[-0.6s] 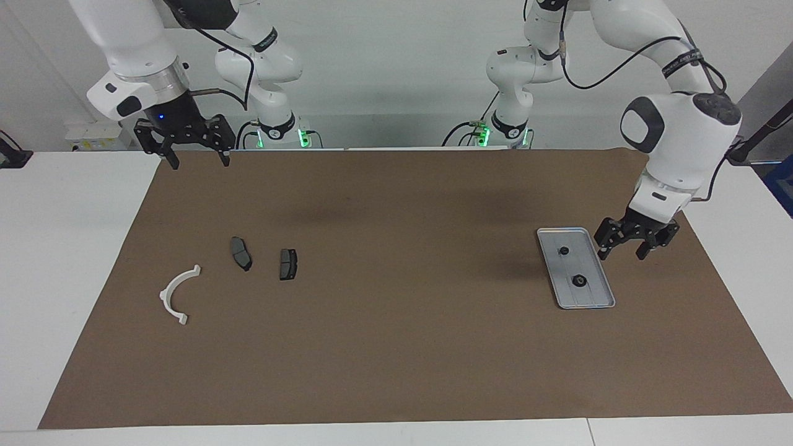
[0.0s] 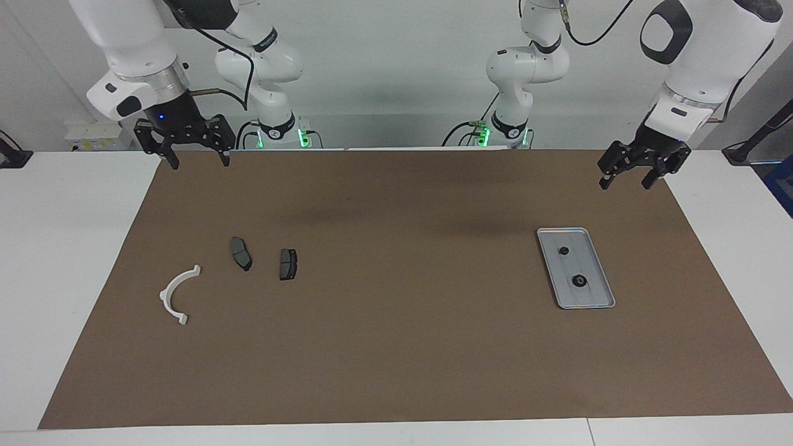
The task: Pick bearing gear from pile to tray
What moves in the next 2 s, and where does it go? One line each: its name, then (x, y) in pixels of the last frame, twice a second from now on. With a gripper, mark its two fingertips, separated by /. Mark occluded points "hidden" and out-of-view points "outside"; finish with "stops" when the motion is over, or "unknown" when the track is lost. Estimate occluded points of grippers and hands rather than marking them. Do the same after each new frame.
robot's left gripper: (607, 186)/(646, 185) (598, 176)/(637, 176) (589, 159)/(632, 160) stops

